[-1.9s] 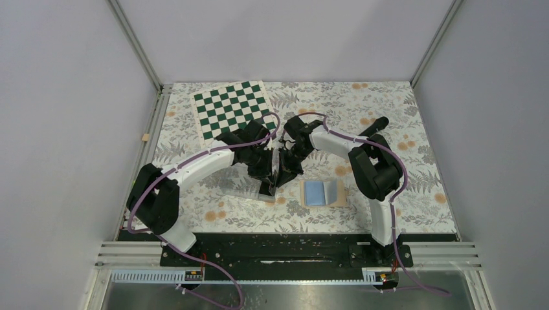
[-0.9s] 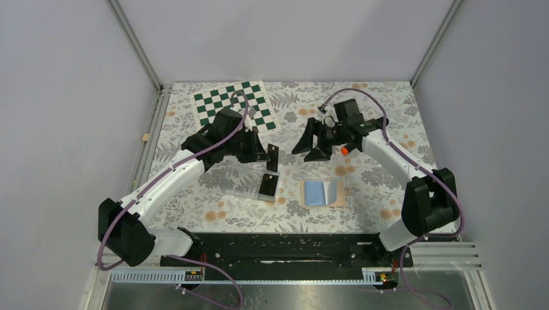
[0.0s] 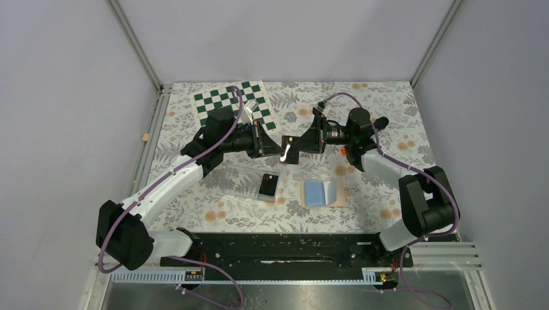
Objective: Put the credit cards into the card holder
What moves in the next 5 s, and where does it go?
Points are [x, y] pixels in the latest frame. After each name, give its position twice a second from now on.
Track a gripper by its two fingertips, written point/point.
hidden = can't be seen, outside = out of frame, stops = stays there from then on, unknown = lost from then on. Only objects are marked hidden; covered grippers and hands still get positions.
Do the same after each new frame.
black credit card: [291, 150] [292, 159] [316, 179] [326, 184] [329, 183] [327, 182] [324, 182] [322, 186] [321, 190] [322, 193] [321, 195]
robot's left gripper: [284, 151]/[284, 151] [278, 156]/[285, 154] [282, 177]/[291, 174] [295, 189]/[301, 188] [297, 193]/[302, 192] [297, 196]/[301, 196] stops
robot's right gripper: [290, 146]/[290, 147] [292, 156]/[292, 156] [316, 179]/[316, 179] [329, 181]/[329, 181] [332, 181]/[332, 181] [328, 179]/[328, 179] [326, 180]/[326, 180] [324, 183]/[324, 183] [323, 187]/[323, 187] [323, 190]/[323, 190] [322, 192]/[322, 192]

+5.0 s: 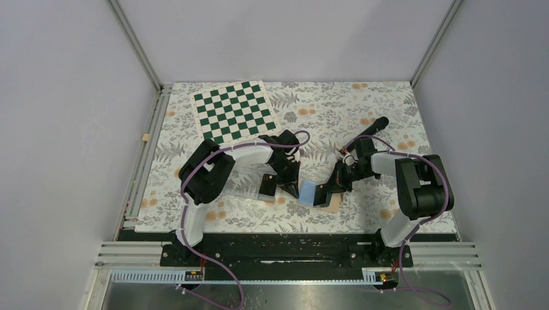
black credit card: [321, 195] [319, 191] [317, 191] [319, 188] [318, 185] [315, 187] [315, 190] stops
robot's right gripper: [321, 192]/[321, 192] [320, 188]/[320, 188] [317, 188]/[317, 188] [320, 186]/[320, 186] [318, 181]/[318, 181] [316, 184]/[316, 184] [316, 187]/[316, 187] [314, 187]/[314, 187] [311, 187]/[317, 189] stops

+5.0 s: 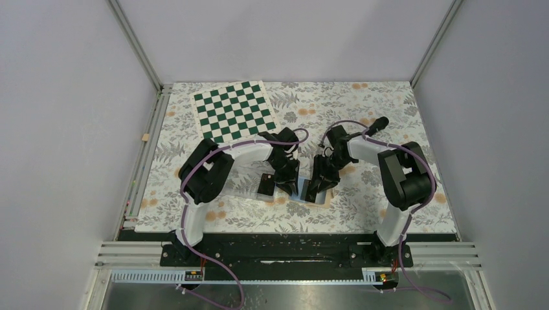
black credit card: [311, 192] [302, 189] [297, 188] [297, 187] [299, 188] [304, 187] [310, 186] stops
robot's left gripper: [292, 194]/[297, 193] [292, 194]/[295, 194] [289, 191]/[297, 190] [289, 186]/[294, 186] [293, 187]/[293, 187] [297, 184]/[299, 184] [305, 183]/[308, 183] [298, 184]/[305, 183] [298, 185]/[304, 184] stops
robot's right gripper: [310, 189]/[317, 191] [303, 187]/[307, 188] [304, 188]/[306, 189] [305, 189]/[305, 189] [305, 190]/[305, 190] [304, 184]/[304, 184] [314, 175]/[314, 175] [318, 187]/[318, 187] [318, 194]/[318, 194] stops

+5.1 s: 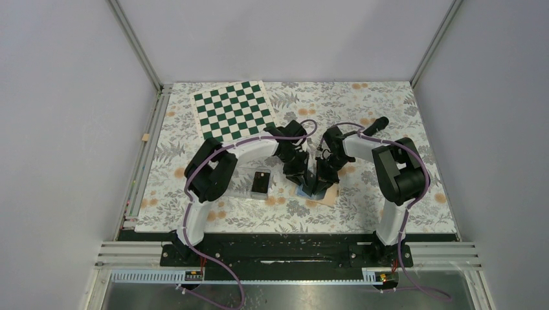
tan card holder with blue sleeves: [316, 188] [308, 185] stops
robot's left gripper: [304, 186]/[307, 186] [296, 183]/[298, 183] [299, 181]/[306, 181] [316, 186]/[323, 185] [312, 169]/[319, 167] [260, 162]/[267, 158] [251, 180]/[258, 178] [254, 181]/[256, 181] [256, 181]/[256, 181] stops
robot's right gripper: [314, 193]/[314, 193] [313, 189]/[313, 189] [317, 181]/[317, 181] [326, 172]/[326, 172] [322, 166]/[323, 167] [288, 163]/[291, 164] [271, 175]/[274, 176] [270, 181]/[272, 181] stops

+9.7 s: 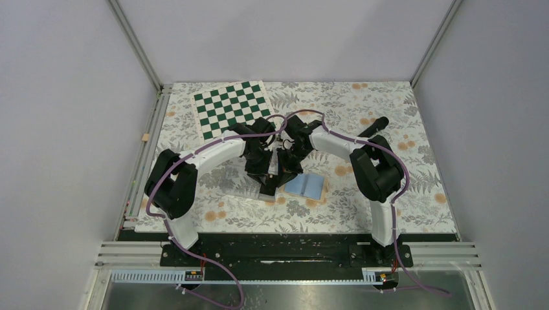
black credit card: [269, 185] [269, 185] [269, 186] [269, 186] [270, 186] [273, 185] [272, 184] [272, 176] [283, 165] [286, 159] [291, 164]
robot's left gripper: [262, 182]/[265, 183] [262, 183]/[265, 184] [263, 184]/[264, 184] [263, 184]/[263, 184] [264, 182]/[264, 182] [272, 178]/[273, 178] [272, 180]/[273, 180] [271, 173]/[272, 173] [279, 157]/[280, 157] [282, 155]/[283, 155] [277, 162]/[286, 157]
robot's right gripper: [277, 186]/[277, 186] [277, 186]/[277, 186] [278, 187]/[278, 187] [278, 187]/[278, 187] [278, 187]/[278, 187] [278, 187]/[278, 187] [278, 187]/[278, 187] [278, 179]/[284, 180] [288, 163]/[293, 167] [287, 159]/[287, 159] [292, 164]/[292, 164]

